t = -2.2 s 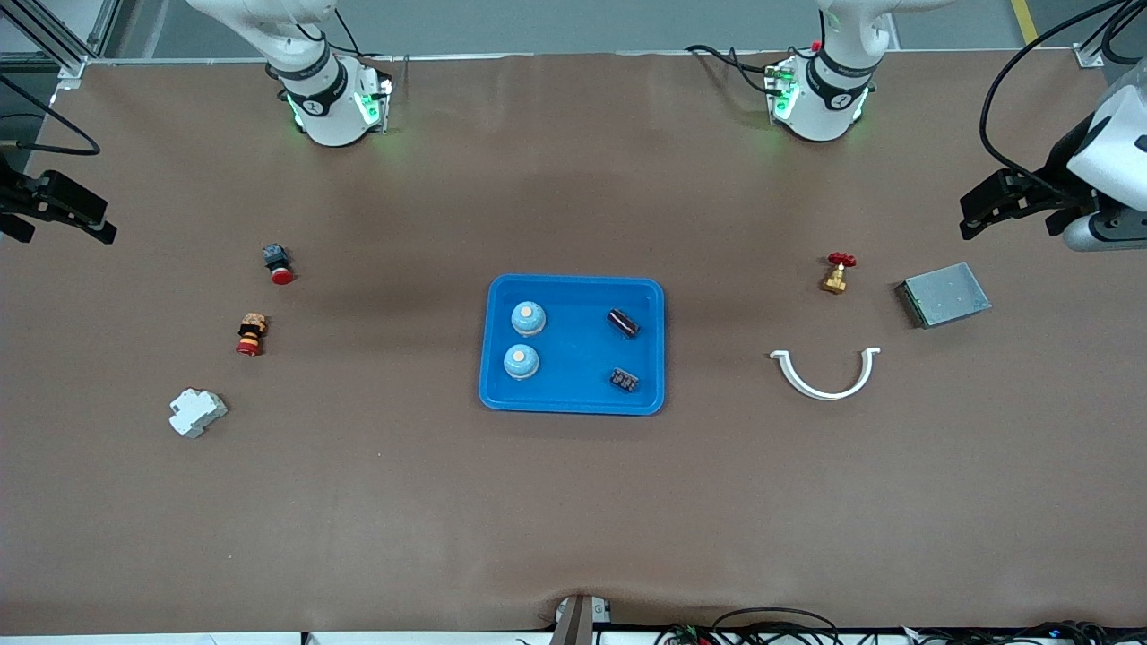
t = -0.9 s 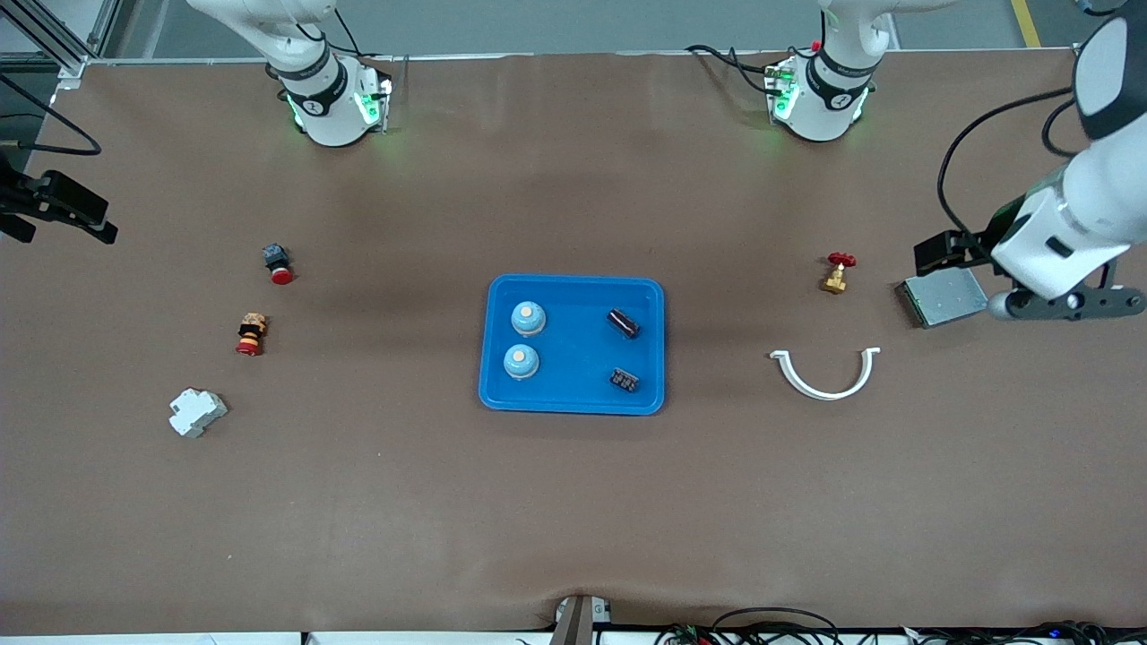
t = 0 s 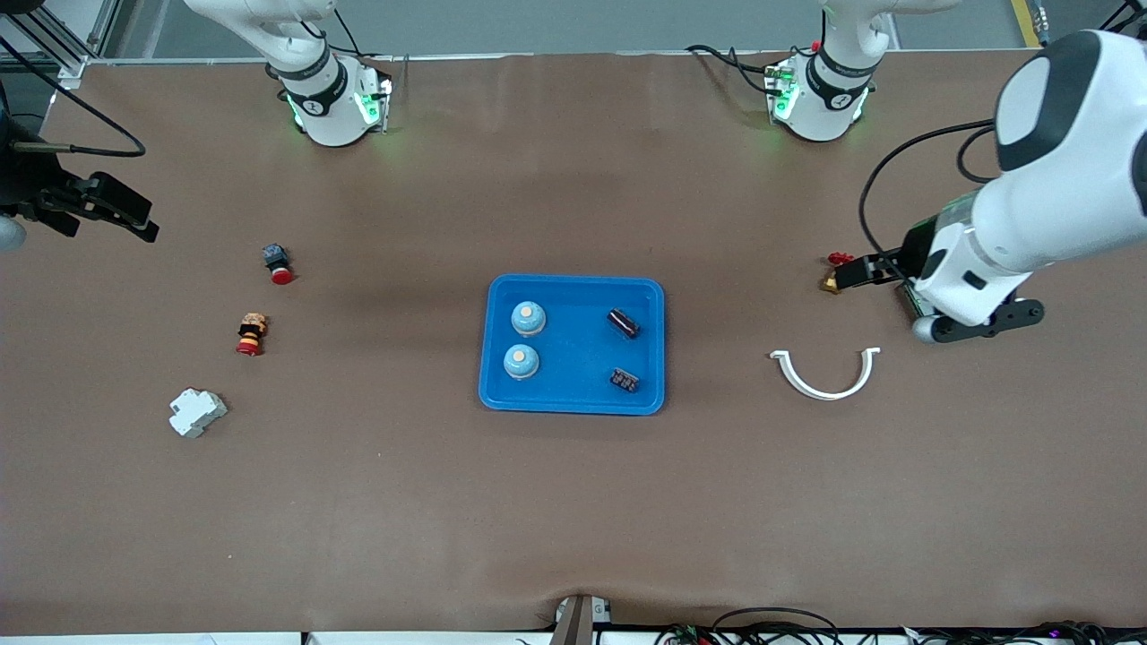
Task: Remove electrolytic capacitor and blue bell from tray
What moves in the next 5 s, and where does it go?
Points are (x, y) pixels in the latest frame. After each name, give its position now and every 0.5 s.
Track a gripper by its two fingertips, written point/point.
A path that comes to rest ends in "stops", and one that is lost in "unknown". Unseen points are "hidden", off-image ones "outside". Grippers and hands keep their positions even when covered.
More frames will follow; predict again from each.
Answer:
robot's left gripper: (838, 283)/(898, 271) (724, 301)/(778, 276) (648, 312)/(693, 280) (618, 322)/(654, 288) (610, 333)/(639, 305) (613, 337)/(635, 311) (614, 335)/(630, 317) (616, 331)/(626, 320) (645, 325)/(656, 313) (723, 324)/(735, 312) (783, 337)/(797, 326)
robot's right gripper: (82, 231)/(155, 236) (86, 230)/(159, 235) (199, 211)/(266, 226) (341, 237)/(405, 248) (415, 264)/(474, 270) (421, 271)/(479, 277) (421, 275)/(480, 281) (457, 299)/(513, 302) (471, 320)/(522, 325) (477, 326)/(526, 331) (490, 319)/(538, 323)

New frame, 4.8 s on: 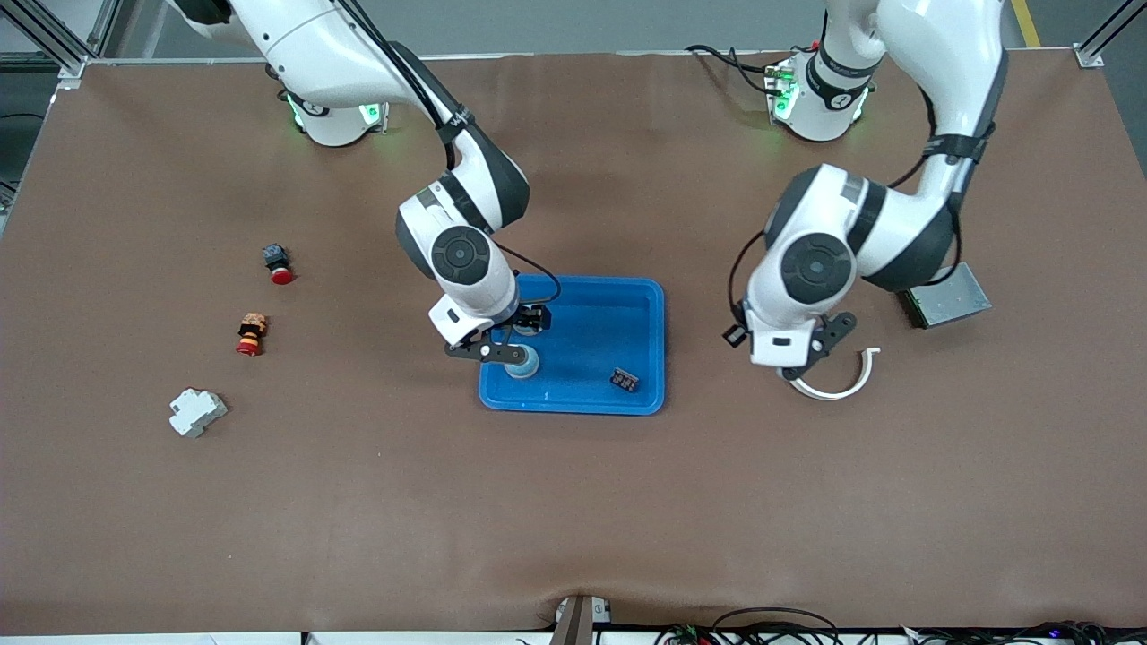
light blue bell: (527, 317) (527, 317) hidden hidden hidden hidden hidden hidden hidden (439, 321) (367, 314)
robot's left gripper: (742, 326)/(755, 315) (806, 343)/(819, 332) (823, 355)/(836, 346) (819, 359)/(832, 350) (818, 358)/(830, 349) (811, 365)/(840, 345) (819, 376)/(859, 349) (814, 385)/(858, 355) (753, 389)/(797, 361) (672, 402)/(710, 372) (620, 401)/(649, 372)
robot's right gripper: (486, 322)/(534, 326) (495, 317)/(542, 320) (503, 314)/(549, 317) (507, 311)/(552, 313) (507, 312)/(553, 313) (508, 314)/(553, 316) (515, 316)/(546, 317) (516, 316)/(546, 317) (511, 311)/(542, 313) (441, 312)/(477, 311) (339, 312)/(377, 304)

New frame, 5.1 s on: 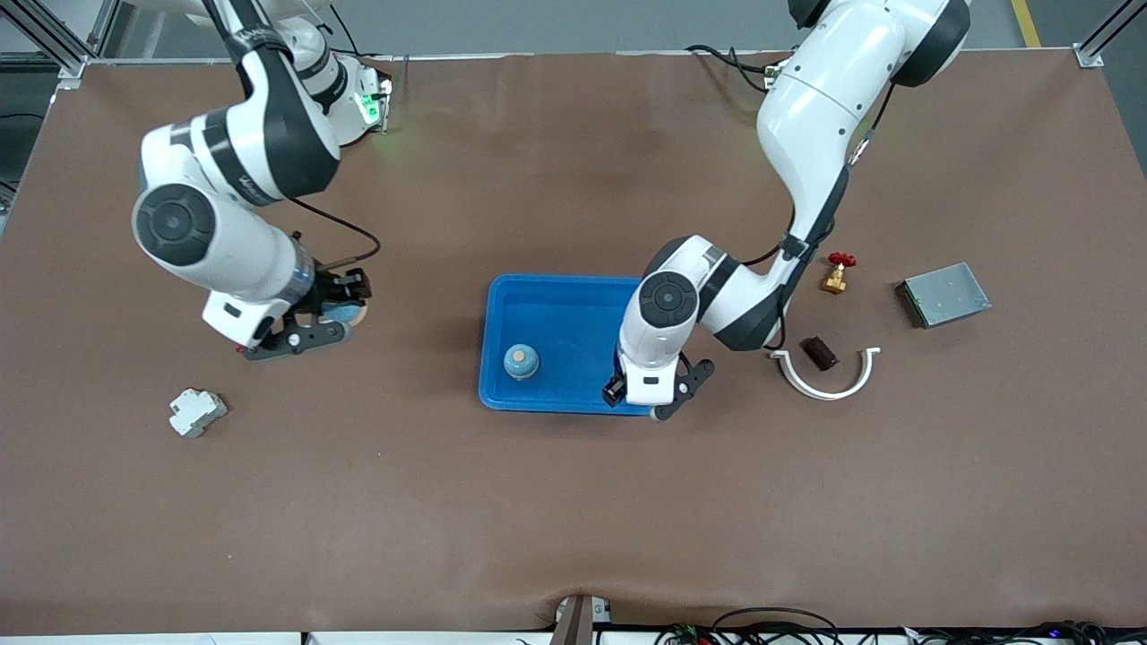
light blue bell: (348, 312) (304, 311) (295, 320) (312, 329) (310, 334) stops
small black capacitor: (624, 380) hidden hidden hidden hidden hidden hidden hidden hidden hidden (832, 426)
robot's left gripper: (616, 398)/(644, 371) (611, 387)/(631, 367) (616, 383)/(629, 371) (613, 384)/(625, 373) (631, 389)/(644, 377) (708, 404)/(723, 392) (793, 411)/(808, 400) (840, 418)/(856, 408) (835, 427)/(850, 418) (829, 427)/(847, 416) (823, 436)/(864, 412)
robot's right gripper: (324, 309)/(362, 300) (277, 313)/(311, 302) (276, 321)/(306, 309) (294, 329)/(322, 318) (291, 335)/(319, 323) (294, 341)/(322, 329) (294, 344)/(322, 332) (289, 346)/(322, 333) (261, 345)/(307, 328) (300, 332)/(352, 324) (364, 316)/(416, 319)

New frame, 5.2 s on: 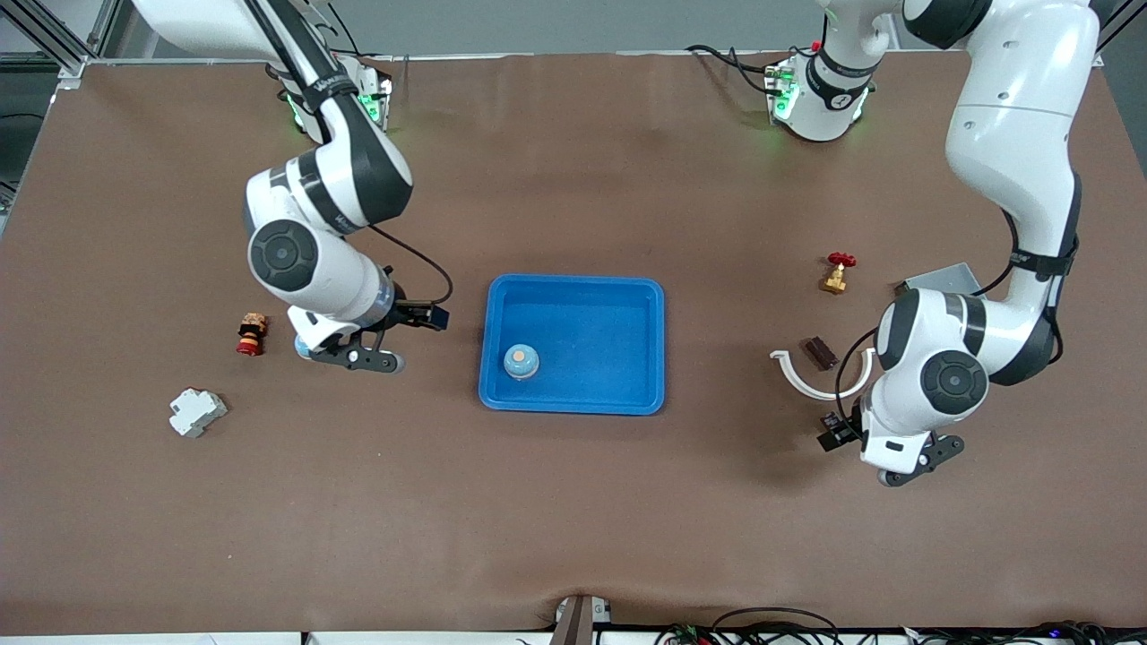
light blue bell: (520, 360) (520, 360) (520, 360) (520, 360) (520, 360) (520, 360) (520, 360) (520, 360) (520, 360) (498, 362) (470, 365)
robot's left gripper: (831, 439)/(874, 415) (879, 407)/(929, 378) (929, 354)/(988, 328) (964, 308)/(1033, 291) (966, 304)/(1035, 288) (968, 304)/(1039, 288) (980, 291)/(1053, 276) (962, 255)/(1031, 241) (950, 240)/(1019, 229) (960, 241)/(1032, 236) (946, 235)/(1026, 233)
robot's right gripper: (387, 316)/(438, 324) (455, 316)/(503, 330) (485, 335)/(530, 351) (489, 357)/(534, 373) (491, 357)/(535, 371) (493, 355)/(537, 369) (496, 357)/(540, 370) (504, 356)/(547, 368) (511, 361)/(541, 369) (511, 362)/(541, 370) (486, 357)/(520, 363)

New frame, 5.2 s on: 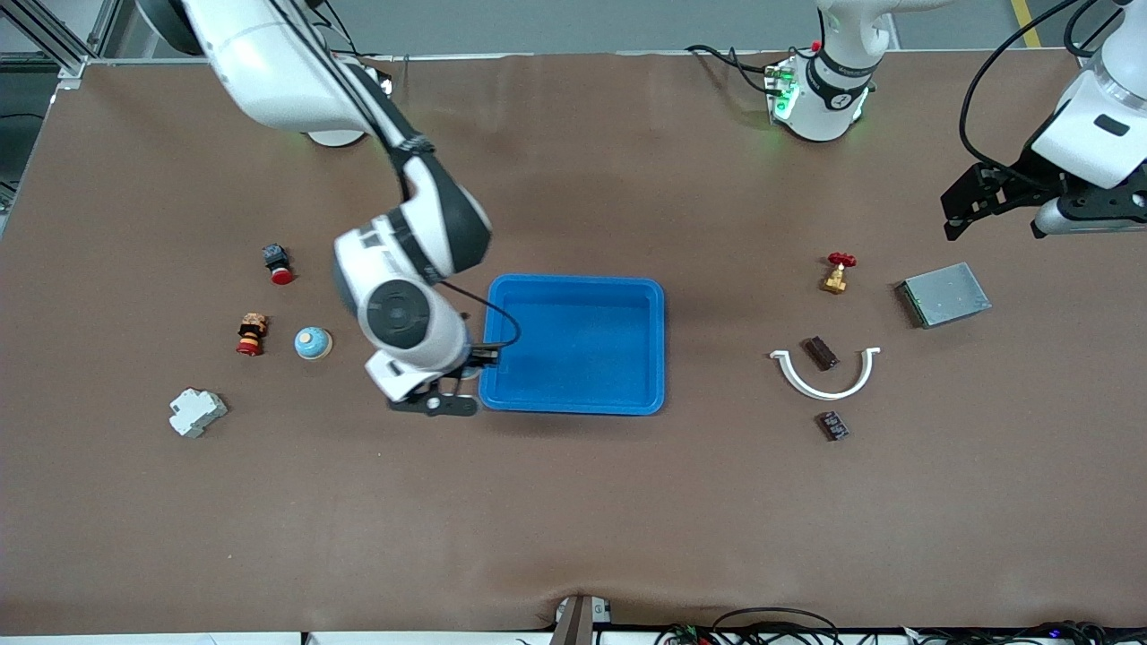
light blue bell: (461, 366) (344, 376) (314, 389) (341, 379) (365, 367) stops
robot's right gripper: (450, 359)/(486, 361) (320, 379)/(357, 370) (293, 395)/(326, 382) (320, 385)/(351, 374) (353, 368)/(383, 358) (356, 364)/(385, 353) (355, 364)/(384, 352) (348, 366)/(384, 352) (331, 360)/(378, 345) (329, 322)/(382, 313) (265, 266)/(329, 259)

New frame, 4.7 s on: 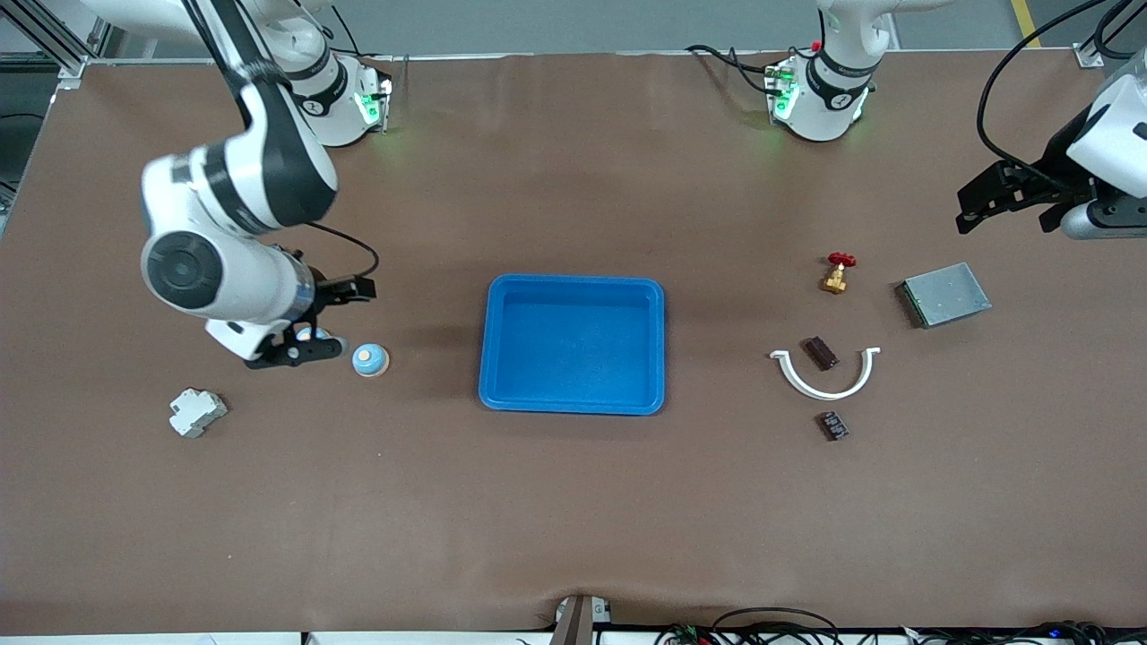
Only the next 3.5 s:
robot's right gripper: (309, 304)/(365, 295) (247, 258)/(313, 251) (164, 254)/(233, 255) (90, 260)/(159, 267) (75, 271)/(141, 280) stops

